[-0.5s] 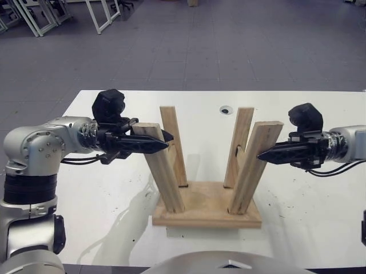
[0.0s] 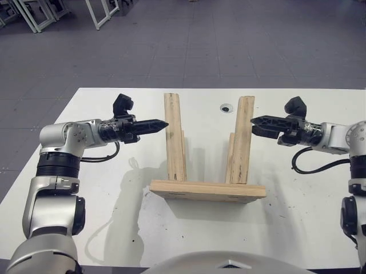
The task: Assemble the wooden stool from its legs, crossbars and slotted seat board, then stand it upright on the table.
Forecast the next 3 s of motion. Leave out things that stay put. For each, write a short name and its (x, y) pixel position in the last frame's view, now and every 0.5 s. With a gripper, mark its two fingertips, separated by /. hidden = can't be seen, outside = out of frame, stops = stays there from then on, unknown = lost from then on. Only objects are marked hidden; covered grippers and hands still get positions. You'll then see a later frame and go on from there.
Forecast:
wooden stool: (208, 160) (207, 160) (207, 160) (208, 155) (203, 133) (215, 127) (225, 126)
left gripper: (169, 124)/(165, 126) (164, 166)/(161, 155) (170, 196)/(167, 177) (176, 184)/(173, 172) (167, 115)/(162, 121) (174, 90)/(172, 107) (156, 85)/(160, 102)
right gripper: (250, 120)/(249, 129) (253, 166)/(255, 156) (248, 203)/(252, 178) (246, 188)/(248, 176) (261, 125)/(262, 131) (250, 103)/(254, 116) (270, 86)/(267, 113)

